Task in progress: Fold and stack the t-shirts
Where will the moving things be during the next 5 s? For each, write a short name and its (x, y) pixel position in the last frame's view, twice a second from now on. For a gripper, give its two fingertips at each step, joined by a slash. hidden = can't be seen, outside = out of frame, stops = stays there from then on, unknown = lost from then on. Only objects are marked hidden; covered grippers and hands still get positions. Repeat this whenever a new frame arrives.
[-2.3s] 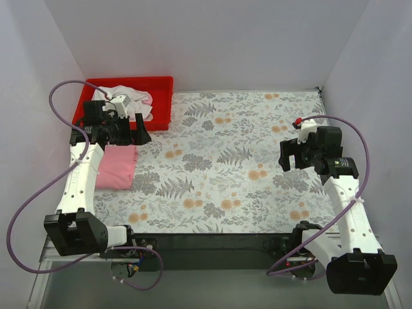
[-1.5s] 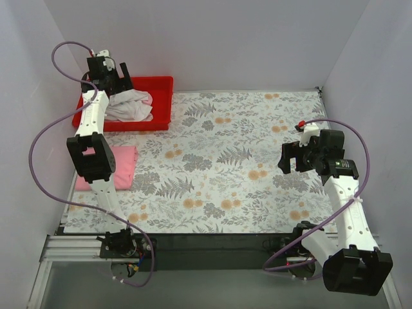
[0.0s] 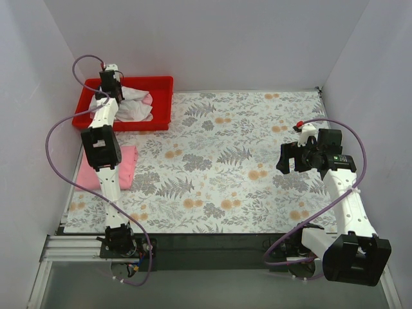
white t-shirt: (124, 104) (161, 117) (199, 129) (223, 146) (225, 162) (225, 162) (225, 162) (223, 164) stops
robot's left gripper: (114, 97)/(115, 97) (120, 47)/(122, 47) (188, 26)/(190, 26) (170, 123)/(184, 121) (179, 169)/(191, 173) (182, 177)/(194, 182) (177, 178)/(187, 181) (158, 159)/(159, 159) (166, 161)/(174, 165) (178, 176)/(179, 177) (189, 181)/(190, 181)
robot's right gripper: (278, 166)/(296, 162) (278, 165)/(297, 161) (287, 161)/(306, 159) (290, 157)/(309, 153) (275, 184)/(285, 177) (275, 192)/(279, 187) (283, 186)/(283, 186) (302, 174)/(302, 174) (299, 176)/(299, 176) (298, 177)/(298, 177) (301, 172)/(301, 172)

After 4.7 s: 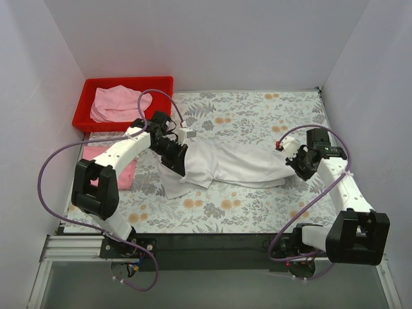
white t-shirt: (220, 167) (223, 166) (223, 166) (223, 166) (223, 166) (223, 166) (220, 166) (242, 130) (241, 108) (244, 119) (246, 162)
robot's left gripper: (185, 175)/(186, 175) (183, 190)/(184, 190) (174, 169)/(180, 172) (184, 185)/(176, 199) (191, 196)/(181, 204) (187, 199)/(184, 201) (192, 138)/(193, 139) (164, 67)/(165, 68) (154, 56)/(156, 57) (108, 78)/(111, 80) (131, 82)/(133, 83)
robot's right gripper: (299, 175)/(299, 175) (300, 173)/(300, 173) (299, 174)/(299, 174) (297, 175)/(297, 175) (296, 177)/(296, 177) (295, 178)/(295, 178) (302, 158)/(302, 158) (337, 87)/(337, 87) (354, 71)/(354, 71) (405, 72)/(405, 72) (370, 84)/(370, 84)

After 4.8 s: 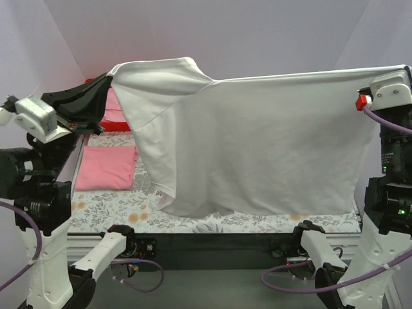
white t-shirt: (251, 140) (241, 186) (243, 178) (243, 177) (244, 181) (245, 184) stops
robot's left gripper: (108, 70)/(111, 71) (166, 111)/(167, 111) (182, 112)/(183, 112) (186, 111)/(187, 111) (197, 132)/(198, 133) (188, 158)/(188, 159) (188, 161)/(189, 162) (186, 167)/(187, 168) (193, 154)/(198, 160) (189, 159)/(195, 162) (184, 162)/(190, 165)
robot's right gripper: (405, 65)/(405, 65) (323, 126)/(323, 126) (305, 131)/(305, 131) (305, 123)/(305, 123) (307, 128)/(307, 128) (306, 145)/(306, 145) (305, 149)/(305, 149) (304, 154)/(304, 154) (301, 147)/(304, 143) (252, 142)/(254, 140) (218, 153)/(221, 150)

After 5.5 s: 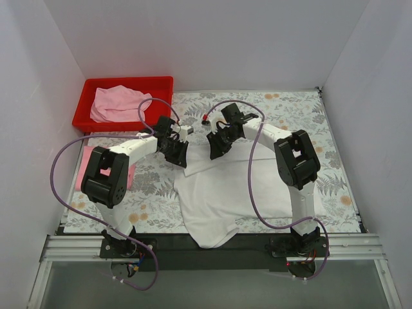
white t-shirt: (245, 186) (245, 186) (245, 186) (245, 186) (245, 186) (244, 185) (244, 182) (243, 179) stops
robot's left gripper: (185, 166)/(187, 167) (190, 166)/(191, 166) (191, 173)/(192, 173) (190, 178)/(192, 180) (208, 164)/(211, 166) (218, 179)/(220, 182) (188, 163)/(192, 166) (183, 150)/(187, 152) (193, 153)/(199, 158) (194, 161)/(201, 167) (196, 168)/(203, 175)
robot's right gripper: (211, 158)/(213, 156) (215, 160)/(215, 160) (218, 165)/(218, 165) (223, 174)/(223, 172) (261, 144)/(261, 144) (288, 145)/(288, 145) (290, 154)/(291, 153) (289, 147)/(292, 146) (298, 146)/(302, 143) (302, 150)/(306, 146) (305, 147)/(305, 147)

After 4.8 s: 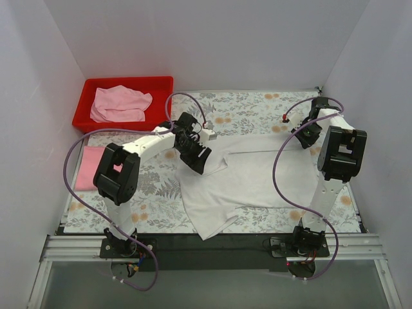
robot's left gripper: (195, 167)/(203, 173) (197, 171)/(203, 177) (197, 173)/(200, 177) (198, 173)/(199, 174) (197, 173)/(198, 174) (197, 172)/(197, 173) (198, 175)/(198, 176) (194, 178)/(197, 181) (193, 161)/(198, 165) (200, 173)/(206, 178) (197, 180)/(202, 186)
robot's right gripper: (304, 148)/(305, 147) (305, 147)/(305, 147) (305, 147)/(305, 147) (305, 147)/(305, 147) (306, 147)/(306, 147) (307, 146)/(307, 146) (308, 148)/(308, 148) (306, 155)/(308, 152) (307, 140)/(309, 137) (306, 155)/(308, 152) (308, 153)/(308, 153)

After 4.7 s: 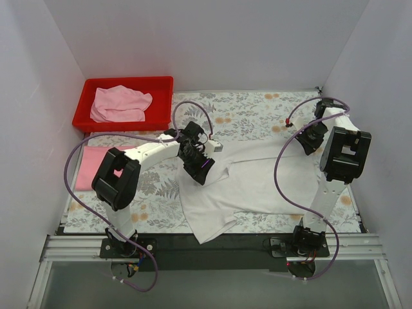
white t-shirt: (245, 182) (245, 182) (245, 182) (245, 183) (245, 184) (244, 185) (244, 186) (244, 182) (243, 171) (242, 164) (242, 164)
robot's left gripper: (199, 178)/(204, 184) (197, 181)/(201, 186) (198, 183)/(199, 184) (197, 183)/(198, 184) (196, 182)/(197, 183) (196, 180)/(196, 181) (191, 182)/(194, 186) (187, 166)/(191, 169) (188, 146)/(192, 149) (186, 137)/(196, 144) (188, 167)/(196, 176)
robot's right gripper: (307, 154)/(308, 152) (308, 153)/(308, 153) (308, 153)/(308, 153) (309, 155)/(309, 155) (310, 154)/(310, 154) (309, 158)/(309, 158) (308, 162)/(310, 159) (301, 153)/(303, 151) (302, 142)/(304, 141) (296, 142)/(308, 131) (306, 193)/(311, 184)

